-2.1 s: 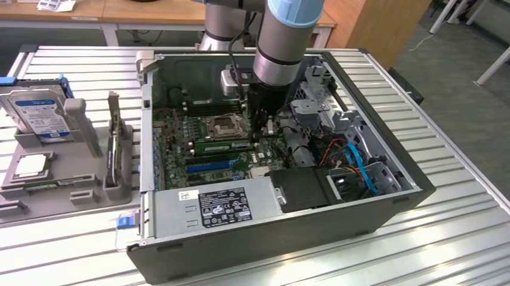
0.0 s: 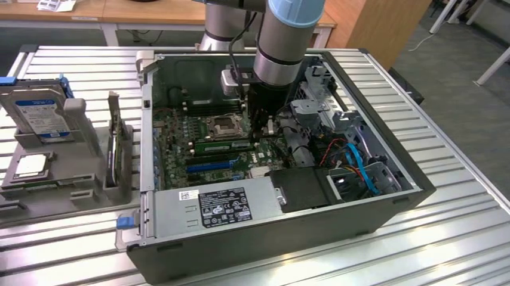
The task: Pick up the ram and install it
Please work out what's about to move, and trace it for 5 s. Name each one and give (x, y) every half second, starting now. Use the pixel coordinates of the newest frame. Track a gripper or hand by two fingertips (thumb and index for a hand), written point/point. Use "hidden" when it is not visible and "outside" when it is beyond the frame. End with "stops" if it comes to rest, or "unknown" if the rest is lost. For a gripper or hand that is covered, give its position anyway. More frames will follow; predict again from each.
human hand: outside outside outside outside outside (271, 48)/(264, 27) (277, 53)/(267, 23) (283, 59)/(269, 20) (284, 58)/(269, 17) (285, 55)/(270, 15) (286, 54)/(270, 13)

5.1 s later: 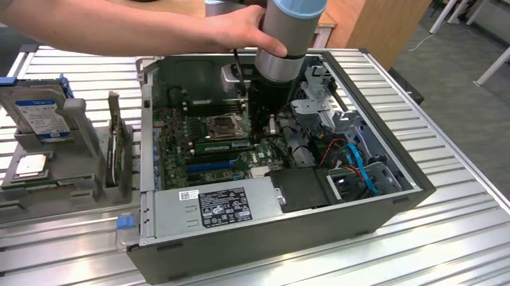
human hand: (286, 53)/(270, 13) (288, 36)/(272, 2) (292, 11)/(274, 0) (290, 24)/(272, 2) (288, 39)/(270, 3) (290, 23)/(271, 1) (292, 3)/(273, 0) (291, 8)/(273, 0) (290, 12)/(273, 0) (288, 17)/(273, 0) (287, 16)/(271, 0)
gripper: (253, 143)/(253, 143) (255, 138)/(255, 138) (257, 129)/(257, 129) (257, 129)/(257, 129) (255, 127)/(255, 127) (257, 119)/(257, 119) (259, 113)/(259, 113) stops

